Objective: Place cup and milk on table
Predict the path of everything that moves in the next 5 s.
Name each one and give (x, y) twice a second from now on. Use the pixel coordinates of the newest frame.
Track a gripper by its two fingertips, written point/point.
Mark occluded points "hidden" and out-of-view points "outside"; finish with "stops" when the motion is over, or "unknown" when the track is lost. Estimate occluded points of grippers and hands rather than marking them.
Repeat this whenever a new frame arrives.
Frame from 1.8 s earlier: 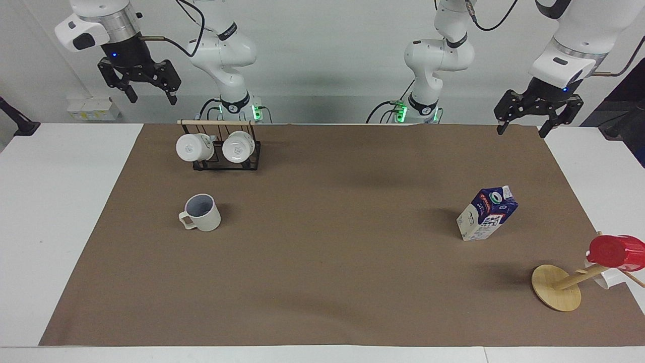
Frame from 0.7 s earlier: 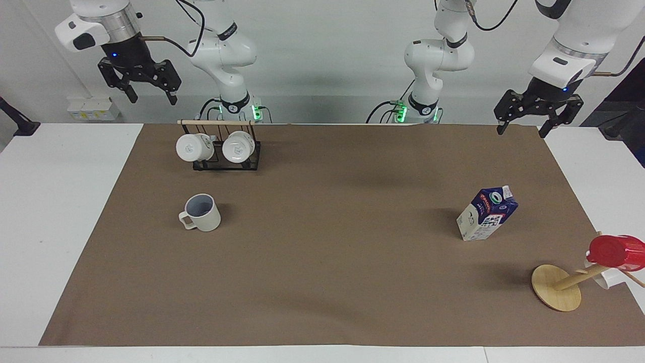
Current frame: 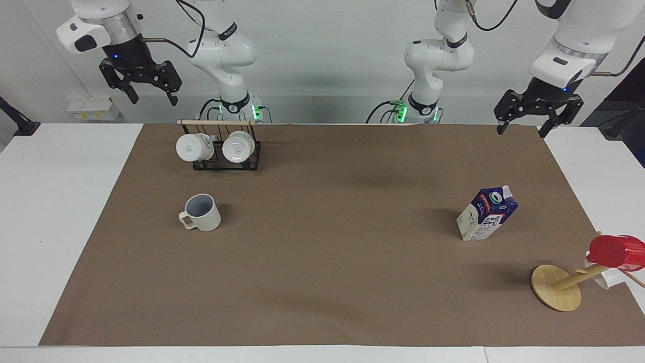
white mug with blue interior: (202, 213) (202, 213) (202, 213) (202, 213) (202, 213) (202, 213) (202, 213) (202, 214) (206, 214) (232, 207) (272, 205)
robot's right gripper: (136, 101)/(173, 103) (141, 114)/(178, 116) (167, 159)/(201, 159) (190, 197)/(222, 196) (199, 208)/(229, 208) (202, 212)/(231, 211) (208, 213)/(226, 213) (216, 214)/(218, 214) (217, 214)/(219, 214) (246, 205)/(247, 204) (286, 201)/(287, 200)

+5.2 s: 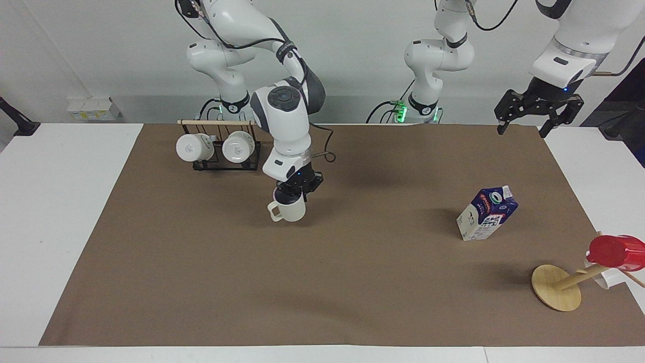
white mug with blue interior: (288, 204) (312, 208) (311, 213) stops
robot's left gripper: (503, 132)/(542, 135) (503, 132)/(542, 135) (503, 132)/(542, 135) (503, 132)/(542, 135) (503, 132)/(542, 135) (503, 132)/(542, 135) (503, 132)/(542, 135) (505, 132)/(544, 134) (512, 136)/(552, 137) (503, 162)/(541, 164) (500, 182)/(536, 183)
robot's right gripper: (300, 201)/(301, 201) (325, 207)/(326, 206) (324, 211)/(325, 211) (323, 213)/(324, 213) (319, 216)/(328, 214) (303, 213)/(332, 209) (271, 188)/(303, 186) (227, 168)/(260, 171) (196, 138)/(230, 142) (157, 107)/(193, 112) (141, 106)/(177, 109)

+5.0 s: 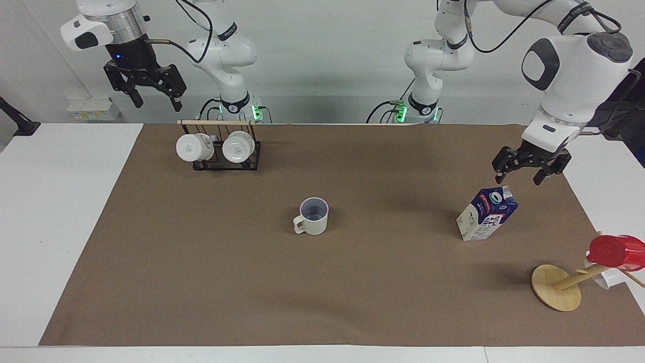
blue and white milk carton: (487, 214) (487, 214) (487, 214) (486, 215) (449, 215) (407, 207) (381, 204) (364, 206) (354, 208) stops
robot's left gripper: (500, 182)/(536, 183) (492, 193)/(526, 194) (483, 200)/(516, 201) (488, 203)/(505, 204) (452, 201)/(467, 202) (404, 193)/(418, 193) (378, 187)/(392, 187) (361, 191)/(375, 190) (345, 192)/(359, 191) (338, 191)/(368, 189) (366, 171)/(400, 170)

